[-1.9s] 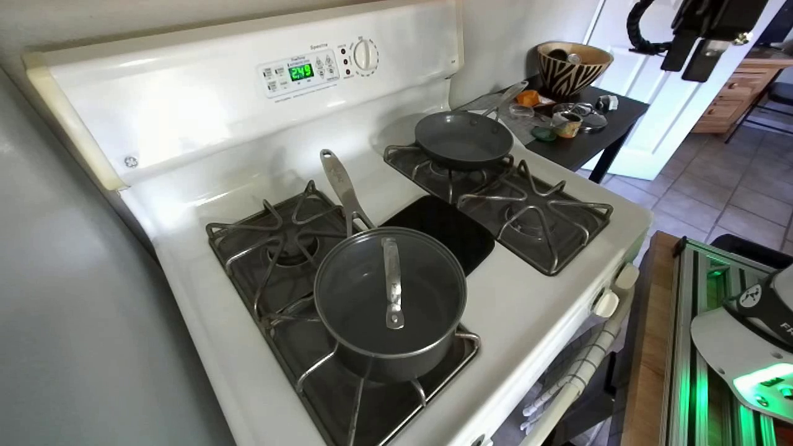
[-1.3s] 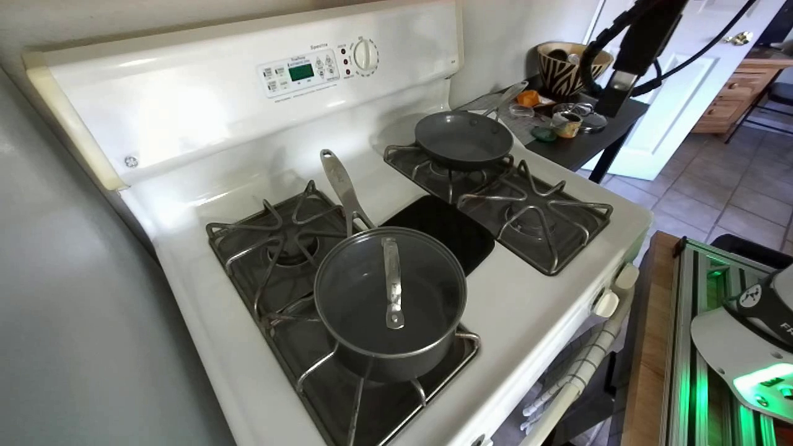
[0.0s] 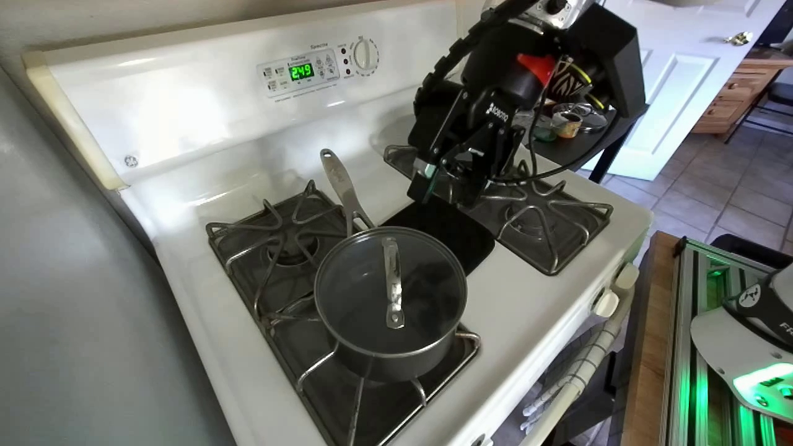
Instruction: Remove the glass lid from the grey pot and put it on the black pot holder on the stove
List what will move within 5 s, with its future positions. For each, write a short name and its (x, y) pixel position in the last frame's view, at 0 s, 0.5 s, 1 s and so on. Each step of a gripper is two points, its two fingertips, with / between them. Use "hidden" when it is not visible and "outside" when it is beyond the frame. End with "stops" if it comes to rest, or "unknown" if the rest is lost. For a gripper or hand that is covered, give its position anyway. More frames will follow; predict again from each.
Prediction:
gripper: (464, 207)/(421, 204) (462, 220)/(415, 214) (449, 248)/(399, 238) (422, 258)/(369, 240) (402, 268)/(346, 251) (390, 270)/(337, 257) (377, 277)/(357, 275) (373, 276)/(364, 275) (366, 274)/(365, 274) (366, 274)/(365, 274) (361, 270)/(360, 269)

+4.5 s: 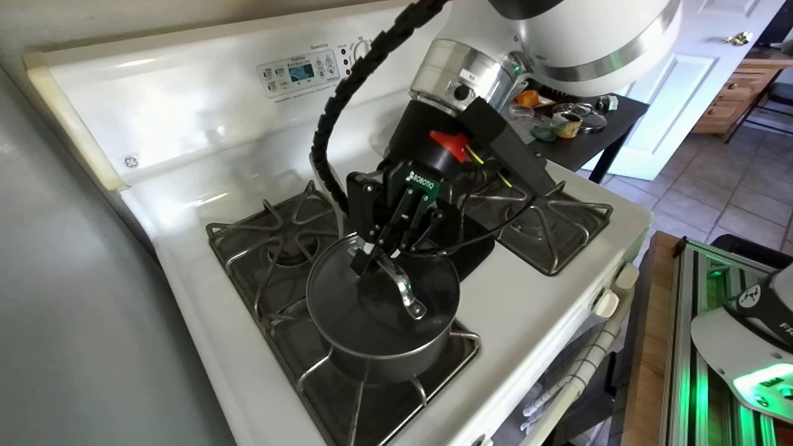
glass lid with metal handle: (383, 295) (379, 289) (374, 274) (374, 244) (408, 204) (451, 181) (469, 189) (470, 204) (457, 213) (443, 224) (440, 232)
gripper: (366, 274)/(365, 274) (361, 270)/(361, 270) (358, 264)/(357, 264) (354, 221)/(354, 221) (395, 181)/(395, 181) (440, 158)/(440, 158) (458, 172)/(457, 172) (459, 193)/(458, 192) (448, 204)/(448, 204) (430, 212)/(430, 212) (429, 224)/(428, 224)

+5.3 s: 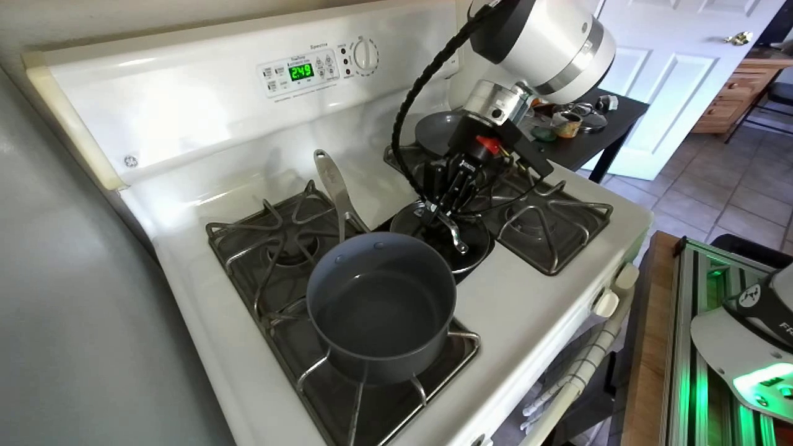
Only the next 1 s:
gripper: (429, 227)/(428, 227) (438, 222)/(419, 217) (447, 195)/(422, 193)

